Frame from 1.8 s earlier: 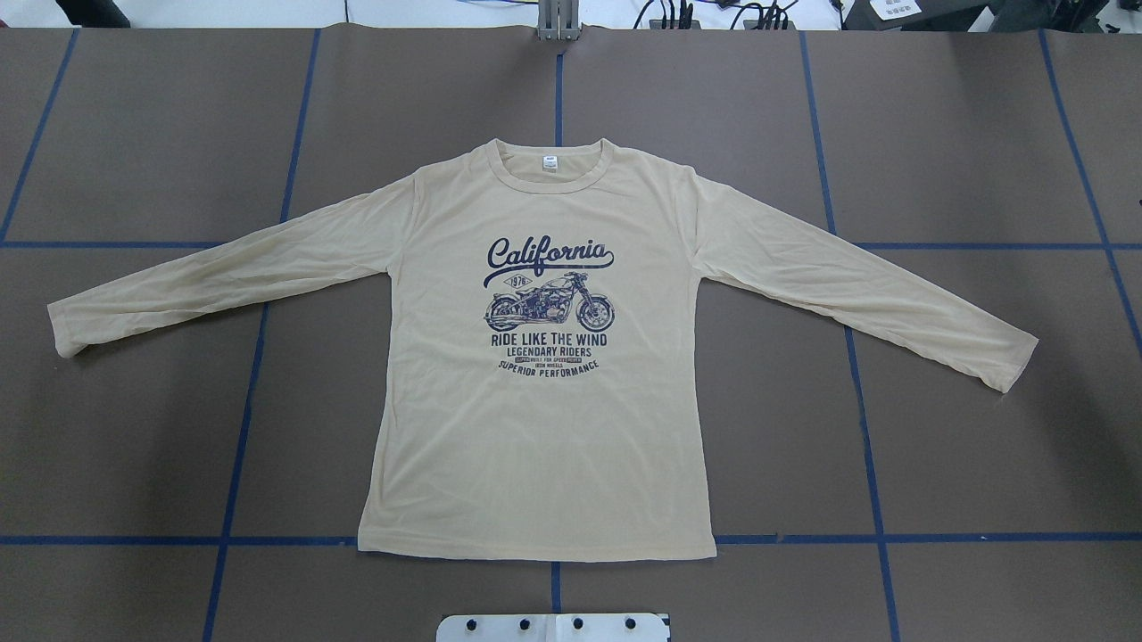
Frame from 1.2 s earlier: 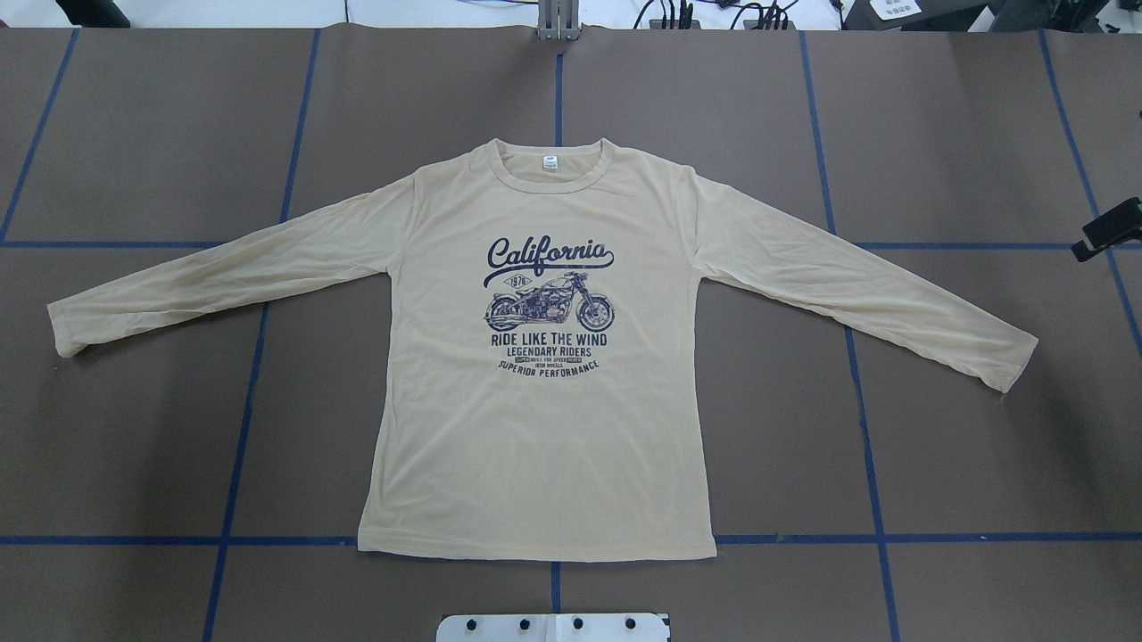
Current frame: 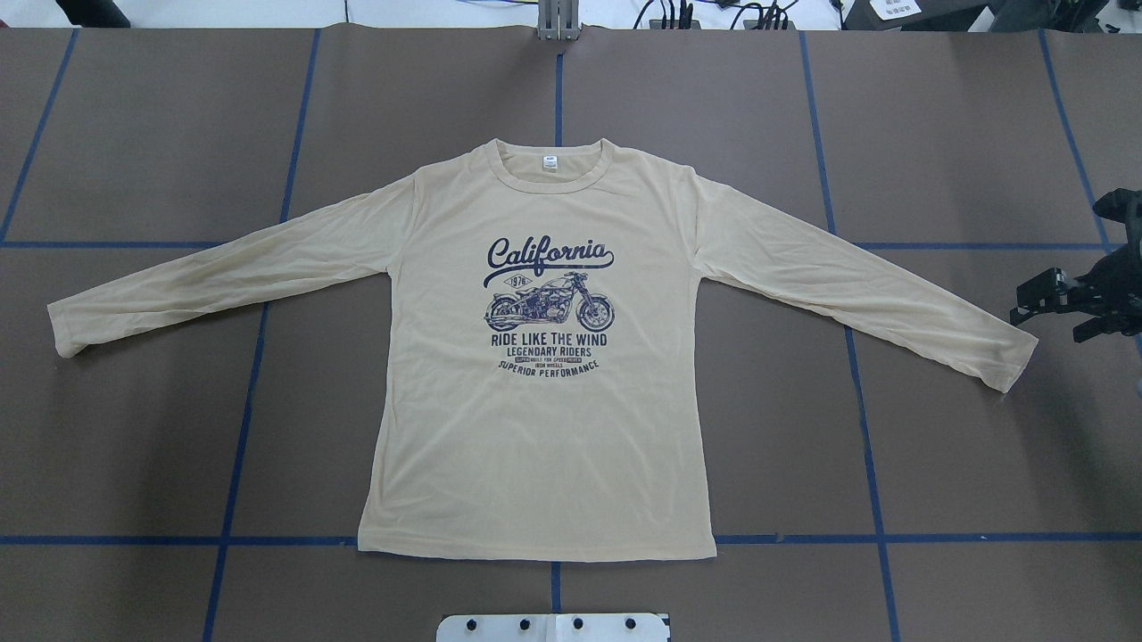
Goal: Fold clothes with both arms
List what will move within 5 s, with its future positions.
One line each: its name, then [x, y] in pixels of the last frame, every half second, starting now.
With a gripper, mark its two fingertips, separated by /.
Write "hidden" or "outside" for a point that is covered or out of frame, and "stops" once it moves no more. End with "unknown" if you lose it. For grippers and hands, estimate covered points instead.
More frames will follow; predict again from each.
cream long-sleeve printed shirt: [542, 341] [542, 341] [542, 341] [542, 341] [540, 340] [522, 340] [499, 344] stops
robot's left gripper: outside outside outside outside outside outside outside outside outside outside/[34, 222] [17, 270]/[66, 276]
robot's right gripper: [1012, 321]/[1067, 336] [1010, 321]/[1059, 337] [1004, 327]/[1050, 343] [1012, 334]/[1033, 342] [1002, 318]/[1004, 318] [806, 224]/[806, 224] [548, 134]/[549, 135] [414, 144]/[417, 146] [336, 133]/[380, 160] [454, 109]/[512, 157] [687, 88]/[736, 142]

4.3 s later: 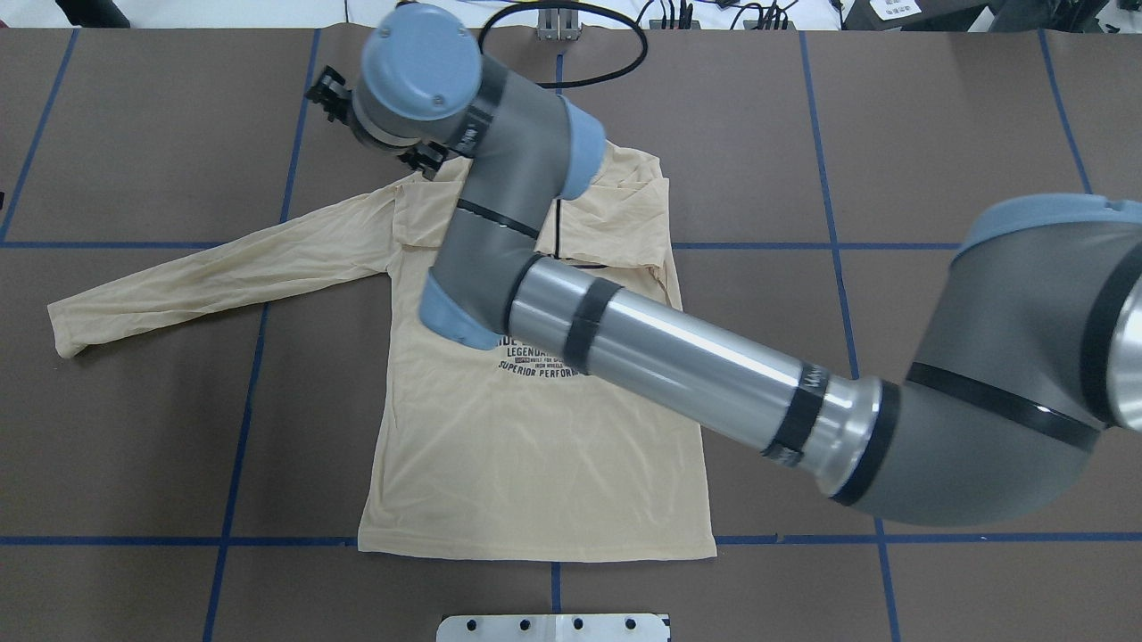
robot's left gripper: outside [5, 249]/[58, 254] [25, 283]/[69, 289] [29, 295]/[63, 299] [28, 301]/[59, 305] [31, 304]/[63, 307] [41, 307]/[61, 309] [42, 308]/[62, 310] [48, 308]/[58, 309] [54, 308]/[55, 308] [57, 305]/[57, 305]
robot's right gripper: [344, 117]/[406, 160] [583, 90]/[635, 142] [756, 92]/[802, 146] [800, 104]/[846, 157] stops

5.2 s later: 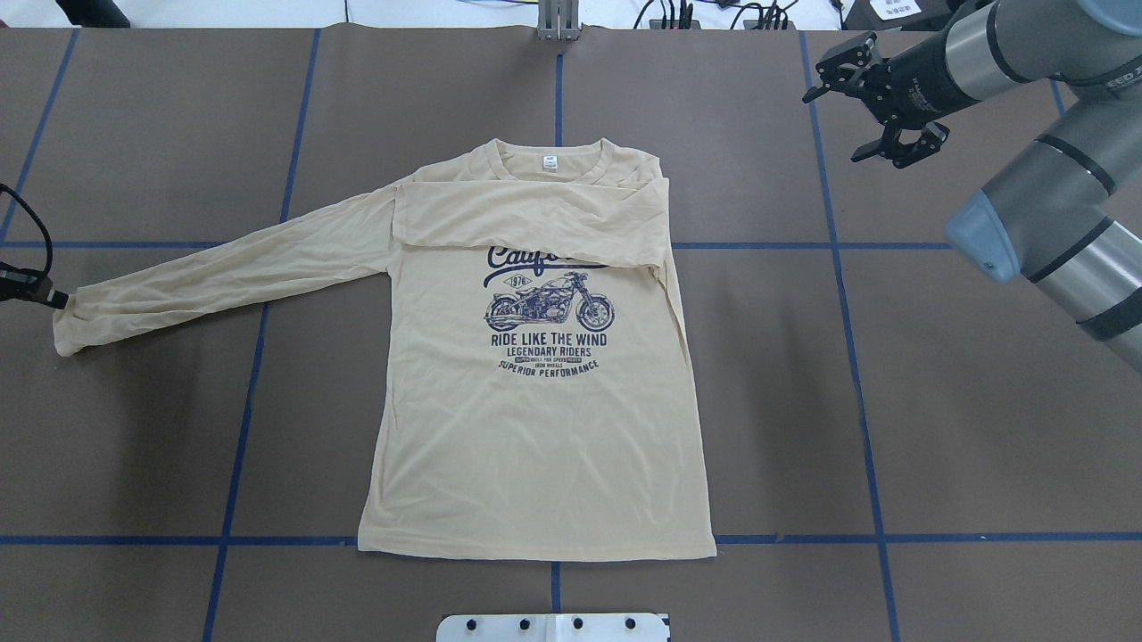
cream long-sleeve printed shirt: [498, 346] [500, 346] [513, 348] [536, 351] stops
robot's left gripper: [63, 302]/[64, 302] [115, 260]/[115, 260] [341, 212]/[341, 211] [550, 192]/[551, 192] [634, 180]/[635, 180] [662, 186]/[663, 185] [646, 204]/[679, 181] [512, 232]/[557, 201] [427, 242]/[472, 216] [415, 247]/[460, 222] [415, 247]/[460, 222]
robot's right gripper: [808, 100]/[853, 154] [854, 90]/[897, 144] [911, 122]/[960, 166] [923, 132]/[972, 173] [923, 130]/[973, 171] [921, 127]/[970, 168] [911, 127]/[958, 172] [798, 235]/[845, 281] [678, 444]/[731, 492] [675, 513]/[731, 560] [680, 526]/[732, 572]

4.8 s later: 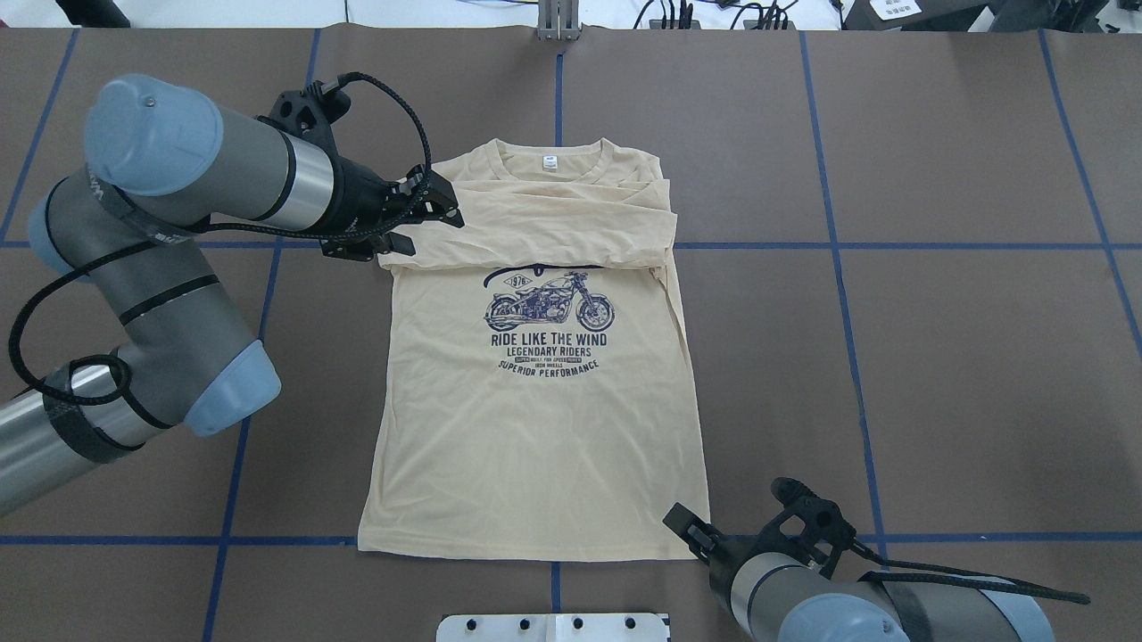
robot's left gripper: [416, 247]/[460, 222] [413, 248]/[457, 223] [407, 251]/[451, 226] [404, 252]/[448, 227] [396, 260]/[440, 235] [353, 403]/[398, 382] [337, 555]/[381, 533] [342, 575]/[382, 555] [340, 566]/[378, 546] [337, 558]/[375, 539] [340, 555]/[370, 540]
robot's right gripper: [679, 520]/[733, 566] [681, 531]/[731, 575] [685, 530]/[731, 571] [695, 532]/[720, 554] [703, 545]/[704, 546] stops

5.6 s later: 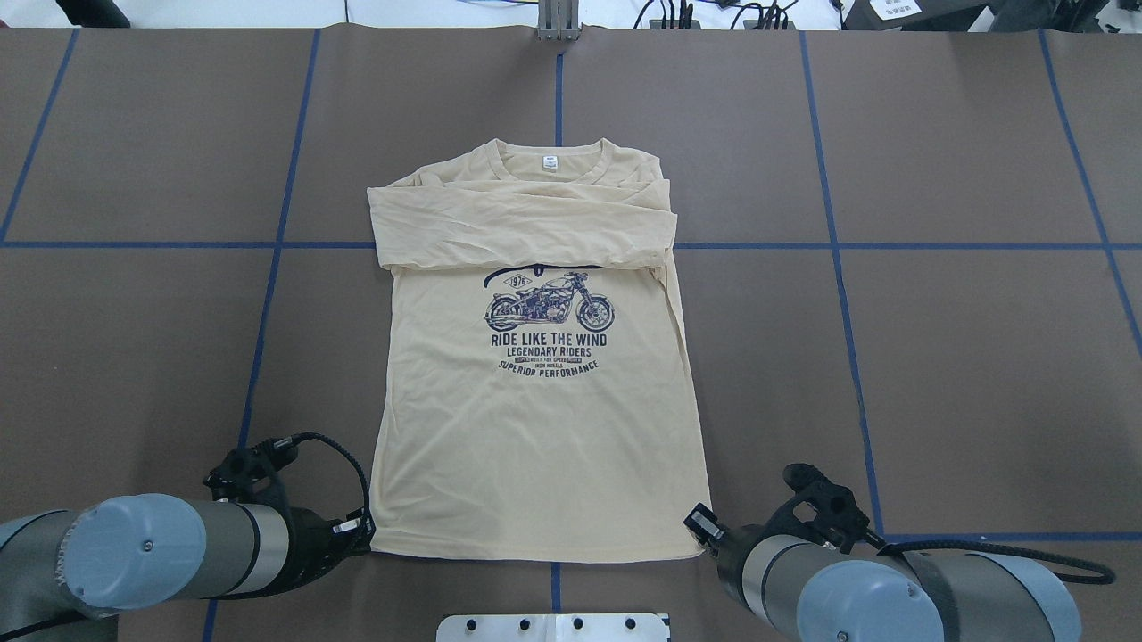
cream long-sleeve printed shirt: [537, 353] [537, 353] [537, 353] [537, 355] [539, 364] [542, 380] [537, 353] [532, 303] [530, 276] [529, 259] [522, 251]
robot's left gripper: [364, 545]/[364, 545] [355, 545]/[370, 537] [357, 549]/[387, 533] [374, 541]/[375, 540] [379, 557]/[380, 557] [388, 579]/[389, 578] [385, 497]/[386, 496] [354, 340]/[355, 340] [357, 234]/[358, 234] [352, 191]/[353, 191] [349, 181]/[351, 180]
robot's right gripper: [706, 539]/[707, 540] [706, 539]/[707, 540] [706, 539]/[707, 540] [704, 539]/[706, 540] [714, 543]/[716, 545] [727, 545]/[729, 546] [714, 466]/[715, 468] [717, 294]/[719, 295] [707, 194]/[709, 195] [684, 168]/[686, 169] [682, 188]/[684, 188]

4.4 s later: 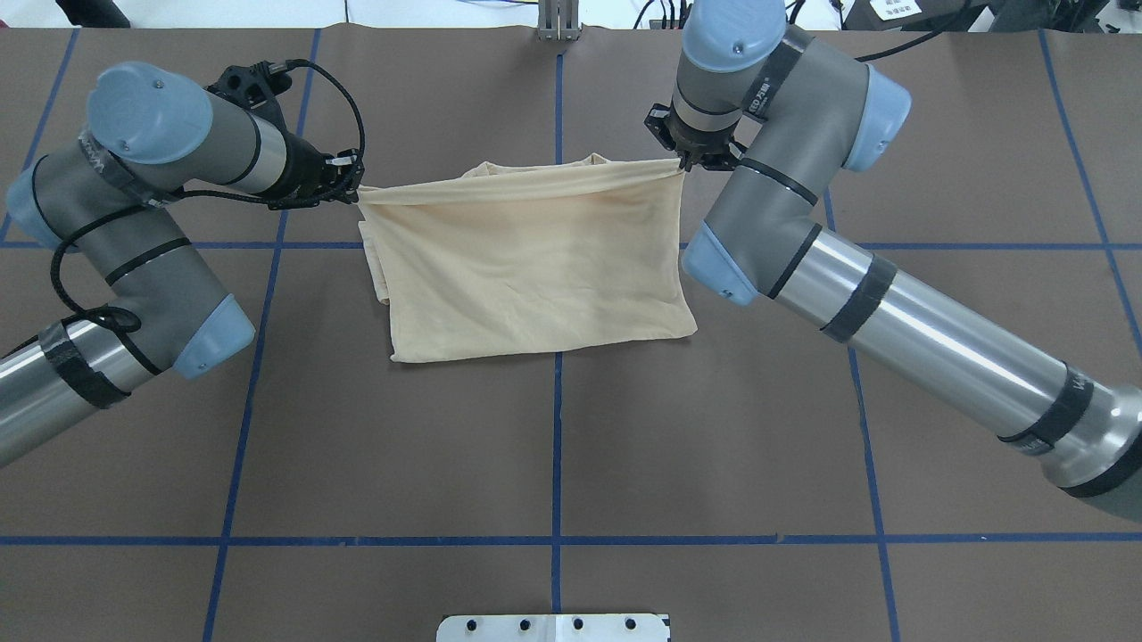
cream long-sleeve printed shirt: [530, 260] [523, 253] [518, 248] [517, 248] [517, 248] [517, 248] [517, 248] [517, 248] [523, 254] [546, 286] [593, 369]
robot's left gripper: [354, 198]/[355, 198] [349, 182]/[350, 181] [357, 177]/[359, 177] [355, 181]/[372, 174] [346, 185]/[365, 177] [327, 203]/[346, 195] [325, 206]/[343, 198] [324, 205]/[343, 198] [326, 206]/[344, 198] [337, 219]/[356, 211] [365, 245]/[384, 235]
robot's right gripper: [687, 167]/[688, 167] [681, 186]/[683, 186] [683, 193]/[685, 193] [662, 184]/[693, 196] [652, 211]/[696, 240] [656, 274]/[701, 307] [657, 294]/[702, 326] [658, 303]/[688, 327] [676, 305]/[677, 306] [699, 399]/[700, 400] [713, 559]/[717, 561]

